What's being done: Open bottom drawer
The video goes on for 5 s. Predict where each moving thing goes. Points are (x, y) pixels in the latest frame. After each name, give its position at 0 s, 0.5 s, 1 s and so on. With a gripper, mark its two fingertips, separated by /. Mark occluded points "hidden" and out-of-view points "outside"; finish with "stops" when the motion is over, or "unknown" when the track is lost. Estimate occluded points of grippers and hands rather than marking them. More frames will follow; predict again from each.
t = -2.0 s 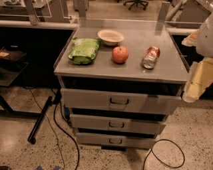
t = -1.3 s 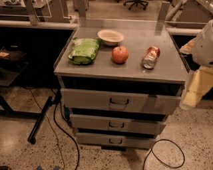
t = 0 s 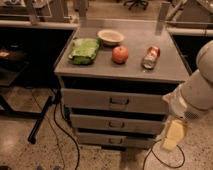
robot gripper with yellow fingers: (165, 150)/(163, 99) (158, 154)/(158, 107) (151, 158)/(154, 116) (146, 161)/(150, 123) (145, 163)/(149, 127) (143, 166)/(146, 131) (139, 169)/(140, 138) (138, 169)/(138, 141) (133, 169)/(134, 146) (129, 169)/(130, 150) (127, 169)/(127, 152)

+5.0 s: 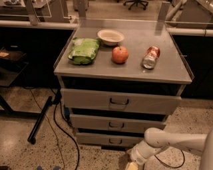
robot gripper with yellow fingers: (127, 169)/(127, 152) (122, 169)/(122, 152) (117, 169)/(119, 149) (114, 169)/(118, 147) (113, 169)/(118, 145) (113, 169)/(118, 145) (111, 169)/(117, 143) (110, 169)/(116, 143) (108, 168)/(113, 142) (107, 167)/(112, 141) (108, 167)/(113, 141)

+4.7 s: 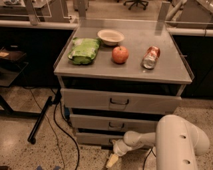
gray bottom drawer: (115, 138) (115, 138) (115, 139) (115, 140) (115, 142) (115, 144) (115, 147) stops
robot gripper with yellow fingers: (108, 167)/(113, 141) (109, 167)/(114, 141) (109, 168)/(114, 141) (110, 169)/(114, 142) (111, 169)/(114, 147) (113, 169)/(113, 152) (114, 169)/(113, 154) (114, 169)/(113, 154) (116, 169)/(115, 156) stops

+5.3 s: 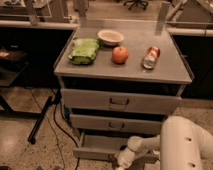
gray bottom drawer: (115, 147) (115, 147) (115, 147) (115, 149) (114, 152) stops
robot gripper with yellow fingers: (116, 169)/(115, 156) (114, 169)/(113, 157) (114, 169)/(113, 157) (119, 169)/(117, 161) (122, 169)/(119, 169) (120, 169)/(117, 169) (118, 169)/(116, 168) (117, 169)/(115, 166) (116, 169)/(114, 165) (115, 169)/(114, 166) (116, 169)/(115, 167)

